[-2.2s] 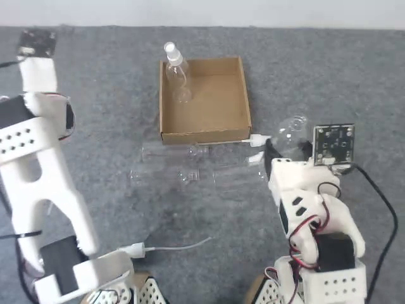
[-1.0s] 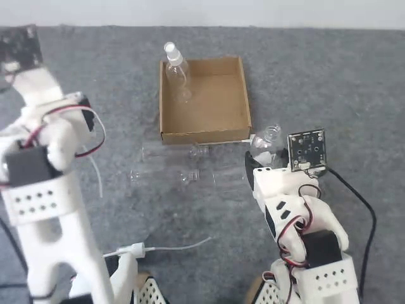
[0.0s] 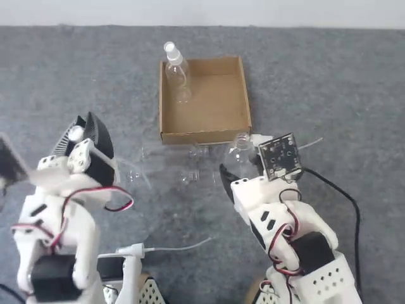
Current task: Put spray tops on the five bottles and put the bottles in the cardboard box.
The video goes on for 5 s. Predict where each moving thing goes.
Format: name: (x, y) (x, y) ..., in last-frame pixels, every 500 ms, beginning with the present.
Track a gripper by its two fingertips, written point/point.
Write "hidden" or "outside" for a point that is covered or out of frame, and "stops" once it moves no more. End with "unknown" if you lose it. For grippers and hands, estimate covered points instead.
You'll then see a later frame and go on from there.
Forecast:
clear plastic bottle: (241, 159) (227, 168) (213, 177) (201, 184) stops
white spray top with tube: (104, 151) (111, 150) (117, 150) (123, 150) (130, 152) (133, 156) (132, 158) (132, 157) (133, 157) (138, 158) (137, 158)
left gripper: (78, 116)/(90, 112) (82, 117)/(93, 113) (86, 117)/(97, 113) (91, 118)/(102, 114) (100, 120)/(111, 117) (106, 123)/(117, 120) (106, 125)/(117, 122) (105, 124)/(117, 121) (107, 124)/(119, 121) (113, 125)/(125, 123) (111, 123)/(123, 121)
right gripper: (221, 164)/(255, 154) (209, 175)/(239, 159) (197, 186)/(222, 164) (187, 194)/(209, 168) (187, 194)/(209, 168) (188, 196)/(209, 170) stops

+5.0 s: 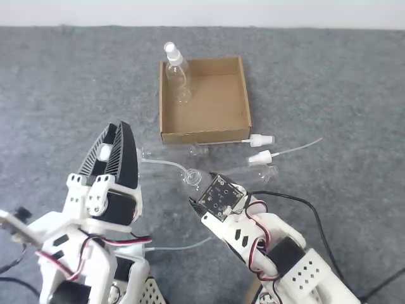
clear plastic bottle: (202, 187) (202, 188) (202, 188) (202, 188) (202, 188) (202, 188) (202, 188) (203, 188) (206, 189) (209, 191) (210, 194)
white spray top with tube: (137, 158) (145, 159) (149, 161) (162, 167) (175, 172) (189, 177) (189, 178) (192, 178) (195, 178) (198, 179) (199, 182)
left gripper: (111, 123)/(123, 121) (123, 125)/(134, 122) (129, 127)/(139, 125) (144, 133)/(158, 133) (159, 139)/(177, 140) (175, 145)/(196, 148) (175, 148)/(196, 149) (172, 145)/(187, 148) (176, 144)/(184, 146) (184, 145)/(188, 147) (180, 143)/(185, 145)

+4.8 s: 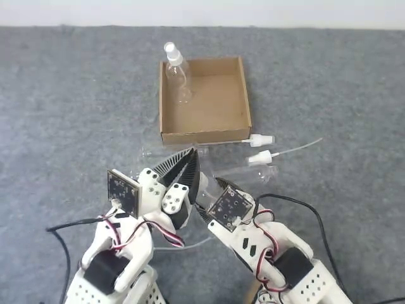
clear plastic bottle: (210, 194) (209, 194) (209, 194) (211, 191) (218, 179) (202, 180) (187, 181) (183, 175) (186, 166) (189, 156) (177, 117)
white spray top with tube: (200, 182) (199, 182) (199, 183) (201, 180) (208, 167) (191, 169) (173, 170) (169, 165) (175, 156) (180, 146) (169, 104)
left gripper: (192, 147)/(196, 149) (163, 137)/(167, 138) (113, 140)/(117, 139) (100, 147)/(104, 147) (104, 147)/(108, 147) (116, 139)/(120, 139) (128, 130)/(132, 130) (123, 130)/(127, 130) (105, 135)/(110, 135) (88, 141)/(93, 140) (70, 150)/(74, 149)
right gripper: (194, 203)/(216, 177) (192, 201)/(214, 175) (192, 201)/(214, 175) (194, 197)/(216, 172) (198, 182)/(223, 160) (182, 185)/(206, 160) (167, 188)/(189, 160) (160, 182)/(183, 153) (160, 169)/(185, 140) (159, 156)/(187, 128) (159, 123)/(187, 103)

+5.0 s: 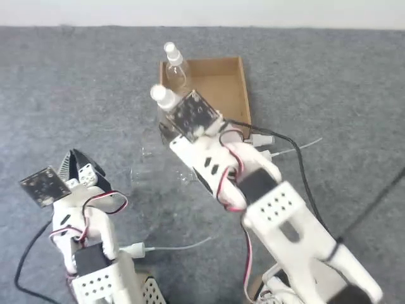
clear plastic bottle: (177, 117) (176, 101) (175, 95) (175, 90) (177, 88) (177, 87) (180, 88) (181, 90) (181, 91) stops
white spray top with tube: (169, 104) (172, 88) (170, 82) (171, 78) (173, 75) (172, 74) (177, 74) hidden hidden hidden hidden
clear bottle with spray top: (178, 74) (178, 74) (178, 74) (178, 71) (178, 66) stops
right gripper: (159, 123)/(187, 103) (162, 106)/(190, 91) (162, 100)/(188, 86) (163, 95)/(189, 82) (166, 93)/(191, 79) (166, 92)/(190, 79) (166, 94)/(197, 79) (167, 96)/(200, 81) (168, 98)/(201, 83) (168, 101)/(202, 85) (180, 115)/(215, 103)

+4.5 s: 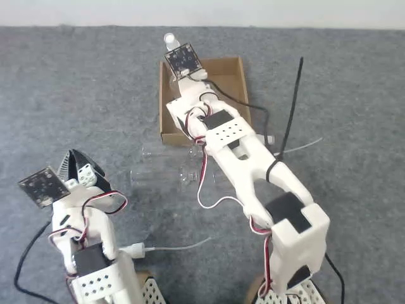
clear plastic bottle: (244, 176) (244, 176) (244, 176) (244, 176) (245, 177) (245, 178) (246, 179) (248, 181) (250, 184) (258, 184) (260, 188)
right gripper: (168, 101)/(202, 85) (180, 115)/(215, 103) (192, 129)/(227, 120) (204, 143)/(239, 137) (214, 153)/(247, 146) (225, 164)/(255, 155) (235, 175)/(263, 163) (238, 183)/(269, 173) (239, 191)/(272, 180) (244, 195)/(275, 185) (246, 200)/(275, 189)

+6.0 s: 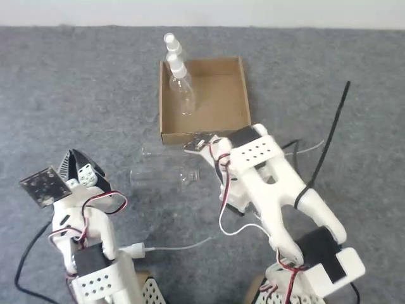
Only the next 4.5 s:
clear plastic bottle: (254, 200) (248, 196) (244, 194) (244, 195) (248, 202) (264, 209) (282, 202) (291, 197) (306, 190) (309, 189)
left gripper: (70, 150)/(73, 149) (70, 150)/(73, 149) (70, 150)/(73, 149) (70, 150)/(73, 149) (70, 150)/(74, 150) (81, 154)/(84, 153) (105, 167)/(109, 166) (127, 186)/(131, 188) (150, 204)/(154, 206) (168, 219)/(170, 224)
right gripper: (242, 215)/(269, 196) (235, 211)/(262, 192) (231, 208)/(258, 189) (231, 210)/(258, 191) (232, 210)/(260, 192) (243, 201)/(274, 188) (258, 192)/(291, 182) (270, 187)/(302, 180) (287, 181)/(320, 177) (289, 179)/(323, 175)

